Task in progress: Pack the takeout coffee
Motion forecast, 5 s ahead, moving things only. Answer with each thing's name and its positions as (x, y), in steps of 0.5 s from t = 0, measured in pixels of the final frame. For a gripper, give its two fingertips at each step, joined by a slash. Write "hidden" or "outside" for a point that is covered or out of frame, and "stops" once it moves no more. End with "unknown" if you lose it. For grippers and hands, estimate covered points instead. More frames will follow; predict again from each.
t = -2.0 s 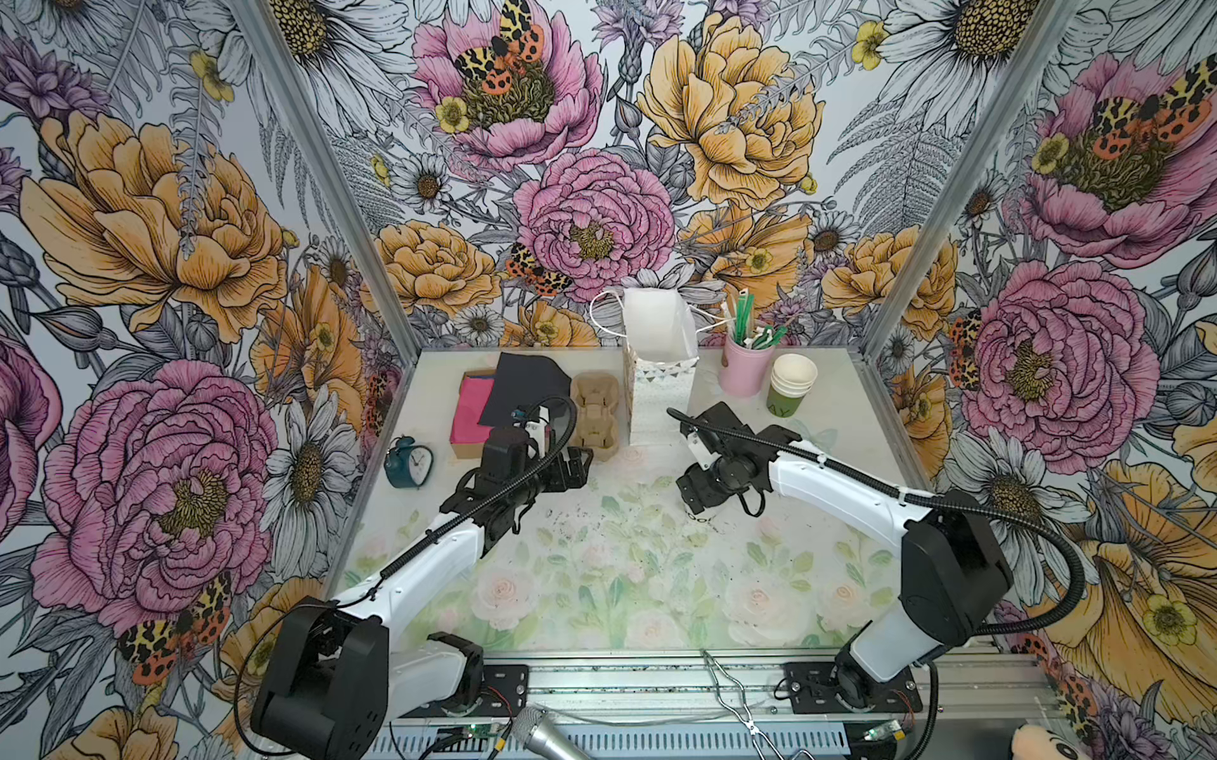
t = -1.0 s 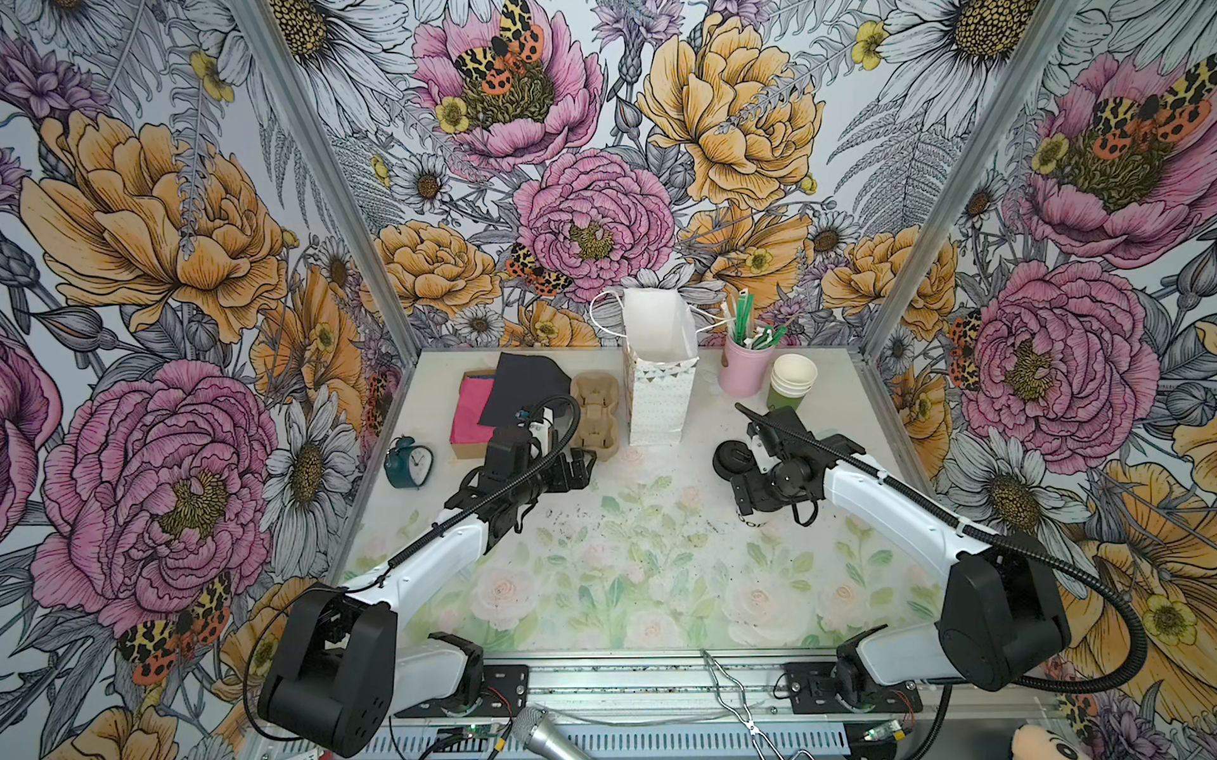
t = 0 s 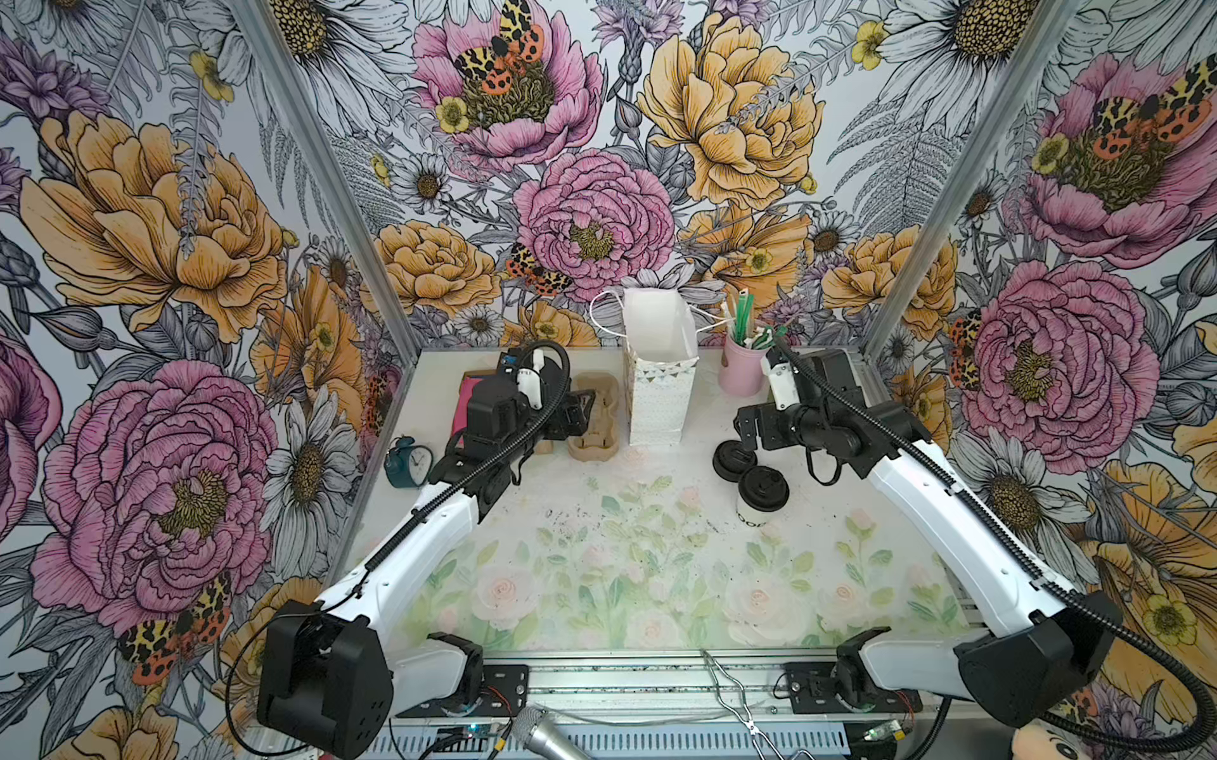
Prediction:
robot's left gripper: (550, 394)/(593, 394) (585, 337)/(623, 338) (567, 369)/(603, 367) (548, 431)/(576, 425) (560, 427)/(579, 424) (570, 436)/(580, 435) (575, 438)/(582, 437) (567, 408)/(594, 406) (583, 412)/(609, 412) stops
robot's right gripper: (736, 423)/(788, 414) (722, 414)/(772, 405) (664, 431)/(705, 417) (649, 433)/(689, 421) (656, 443)/(697, 431) (658, 447)/(698, 435) (659, 452)/(699, 440) (663, 452)/(704, 439) (700, 437)/(748, 427) stops

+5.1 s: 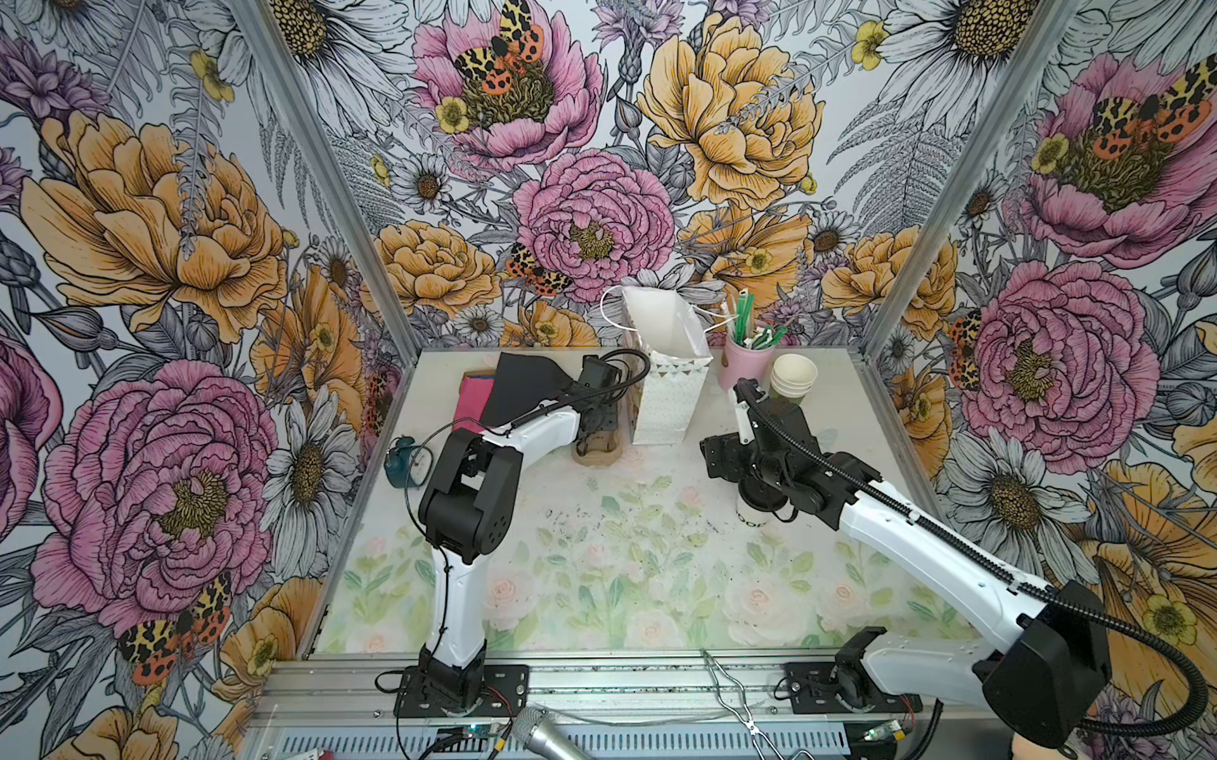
robot's right gripper: (702, 445)/(749, 435) (700, 446)/(747, 436) (698, 447)/(745, 438) (697, 449)/(744, 439) (696, 450)/(742, 440) (694, 452)/(739, 442) (692, 454)/(738, 443) (692, 454)/(738, 444) (689, 459)/(733, 448) (657, 458)/(701, 452) (622, 455)/(660, 464)

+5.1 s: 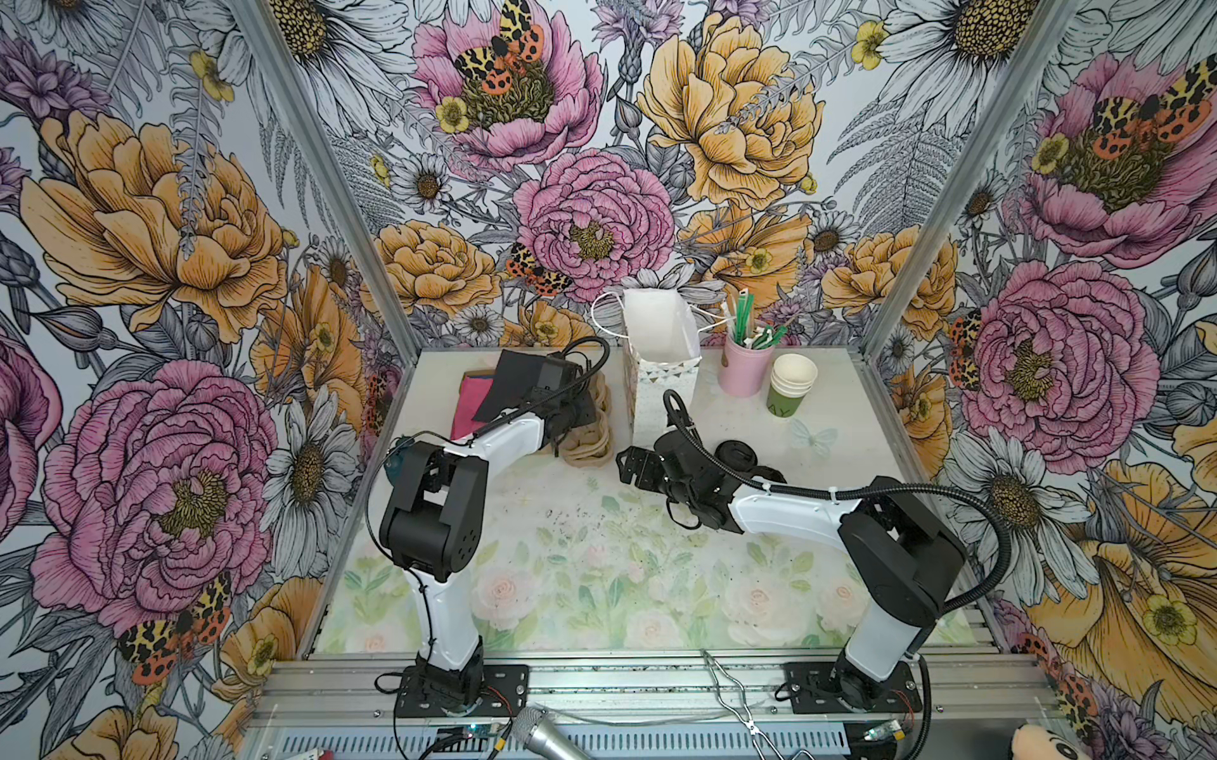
brown pulp cup carrier: (586, 410) (585, 410) (583, 410) (580, 409) (578, 407) (570, 411) (591, 459) (643, 497) (666, 511) stops
robot's left gripper: (576, 409)/(589, 405) (575, 410)/(587, 407) (576, 411)/(588, 408) (575, 410)/(587, 407) (574, 401)/(586, 398) (559, 400)/(572, 396) (574, 450)/(588, 446) (633, 503)/(647, 501) (638, 495)/(670, 492) (571, 447)/(614, 437) (567, 441)/(612, 432)
robot's right gripper: (619, 456)/(657, 466) (606, 444)/(641, 457) (603, 444)/(637, 458) (602, 446)/(636, 460) (605, 447)/(639, 461) (608, 440)/(644, 453) (628, 440)/(668, 448) (671, 438)/(717, 441) (706, 447)/(754, 452) (659, 488)/(701, 483) (647, 512)/(677, 507)

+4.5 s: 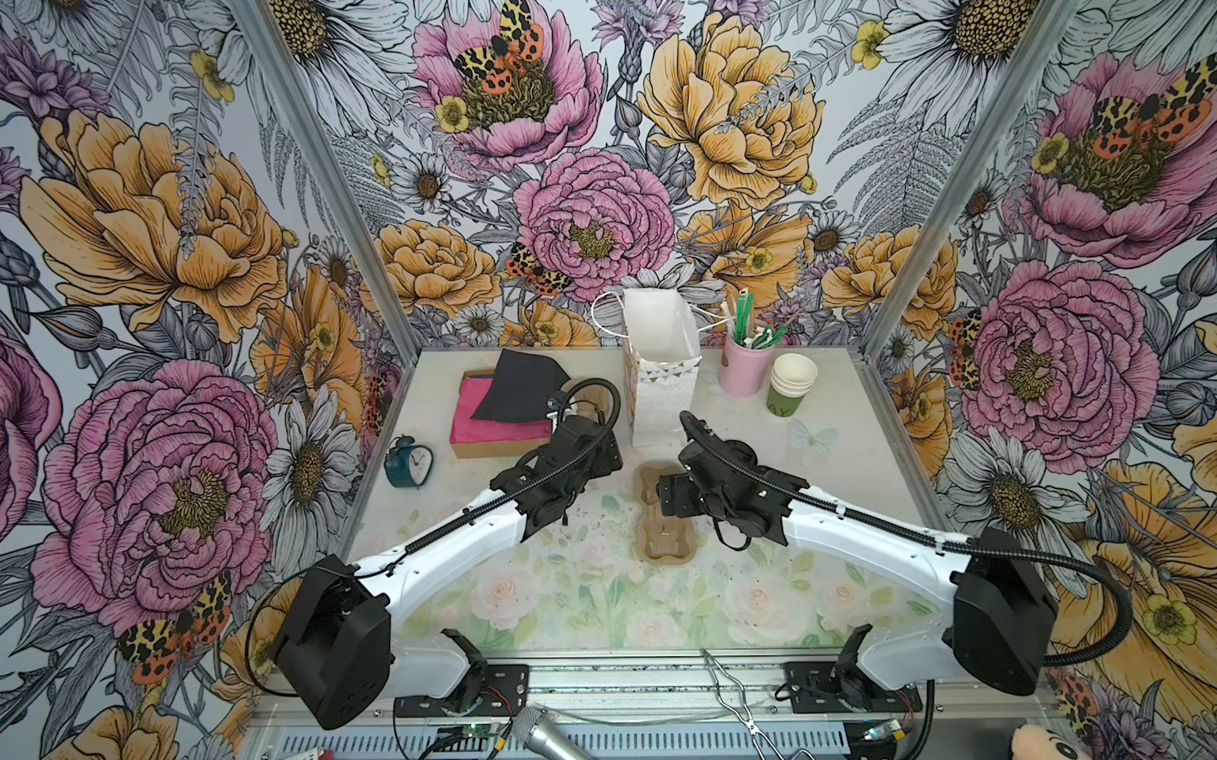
brown pulp cup carrier: (666, 511) (666, 511) (665, 510) (664, 507) (667, 504) (675, 490) (693, 469) (710, 456) (713, 454) (713, 448) (702, 416)
robot's left gripper: (571, 447)/(614, 437) (567, 441)/(612, 432) (570, 444)/(613, 436) (570, 445)/(612, 437) (566, 443)/(609, 434) (547, 404)/(586, 392) (601, 307)/(638, 302) (629, 330)/(655, 326) (610, 319)/(635, 314) (612, 324)/(632, 320) (626, 326)/(627, 326)
robot's right gripper: (659, 488)/(701, 483) (647, 512)/(677, 507) (647, 511)/(668, 508) (648, 508)/(668, 506) (650, 507)/(665, 505) (664, 490)/(679, 486) (687, 469)/(703, 465) (704, 455)/(721, 453) (707, 455)/(724, 452) (707, 450)/(724, 448) (705, 413)/(722, 411)

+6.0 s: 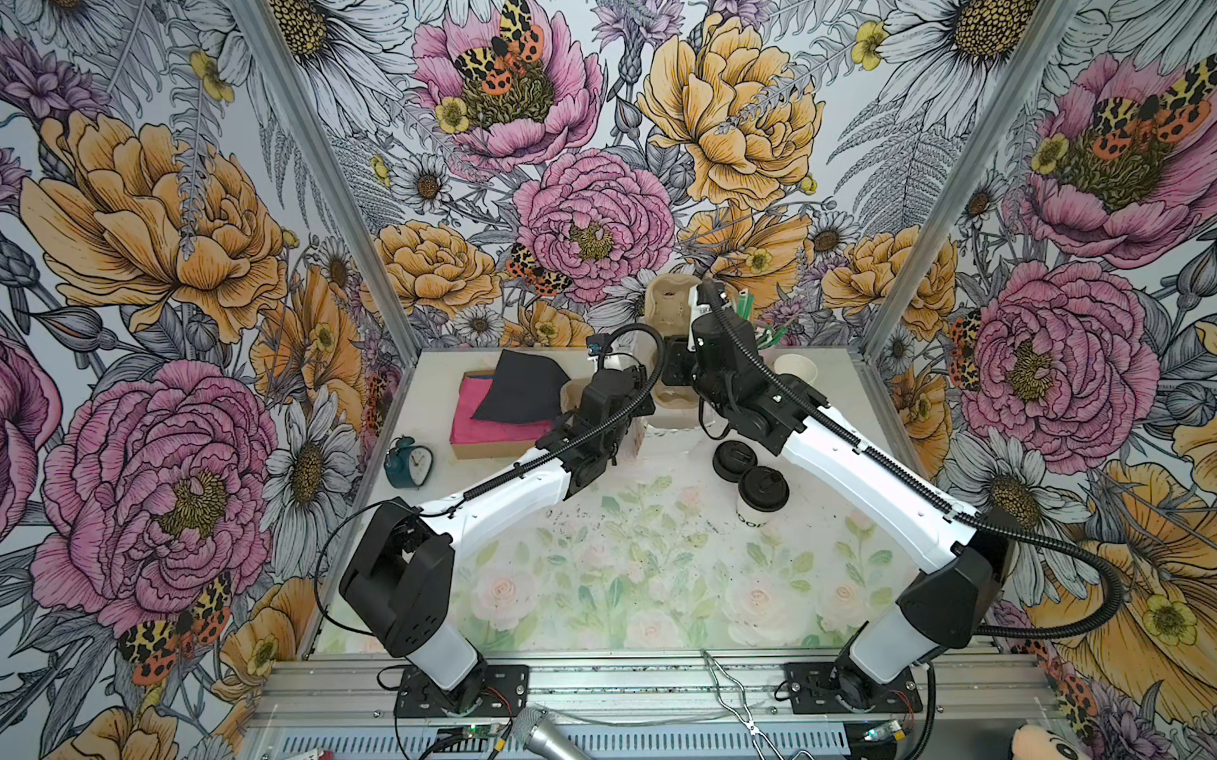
brown pulp cup carrier: (673, 340) (671, 374) (669, 383) (667, 393) (663, 401) (660, 410) (662, 423) (664, 445) (667, 454) (671, 450) (676, 446)
white paper bag with handles: (671, 386) (671, 386) (671, 386) (672, 388) (673, 390) (675, 395) (675, 407) (675, 428) (675, 439) stops
robot's left gripper: (634, 368)/(635, 368) (631, 377)/(632, 377) (634, 380)/(635, 380) (635, 383)/(636, 383) (642, 390)/(643, 389) (643, 392)/(644, 392) (641, 398)/(642, 398) (639, 430)/(640, 430) (635, 439)/(636, 439) stops
robot's right gripper: (666, 340)/(683, 341) (670, 378)/(687, 378) (665, 383)/(682, 383) (660, 397)/(677, 397) (661, 395)/(678, 395) (656, 401)/(672, 401) (651, 414)/(677, 412) (644, 448)/(671, 443) (640, 470)/(663, 464) (653, 479)/(674, 474) (651, 493)/(671, 488)

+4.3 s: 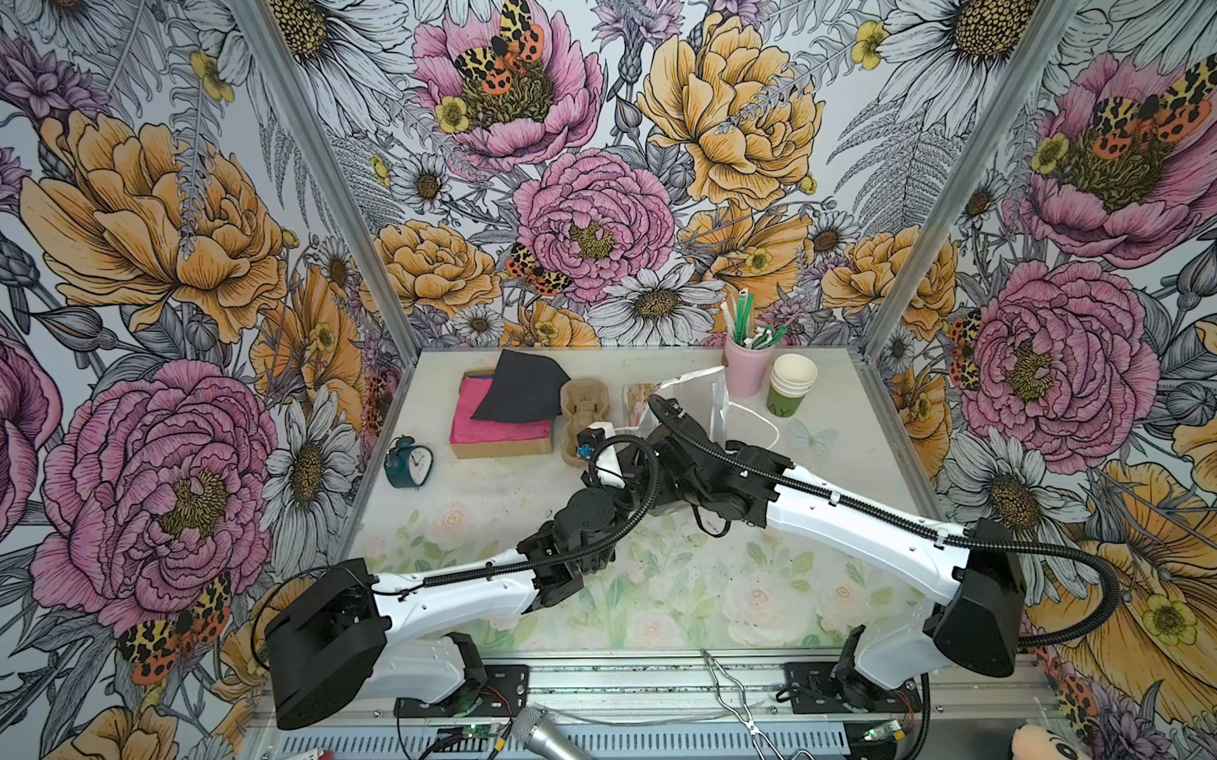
brown pulp cup carrier: (669, 452) (674, 448) (677, 445) (675, 446) (678, 450) (671, 450) (662, 450) (651, 445) (641, 440) stops
white paper bag with handles: (675, 439) (677, 443) (679, 446) (679, 446) (677, 445) (668, 444) (659, 443) (648, 441) (639, 439) stops
robot's left gripper: (641, 440)/(642, 440) (641, 441)/(642, 441) (638, 444)/(639, 444) (637, 445)/(638, 445) (638, 447)/(639, 447) (638, 447)/(639, 447) (629, 447)/(630, 447) (609, 452)/(610, 451) (601, 450)/(601, 449) stops
robot's right gripper: (646, 472)/(670, 466) (653, 486)/(674, 481) (653, 504)/(673, 499) (651, 489)/(675, 484) (659, 467)/(681, 464) (661, 485)/(677, 482) (648, 475)/(664, 473) (641, 450)/(656, 449) (629, 456)/(643, 455) stops

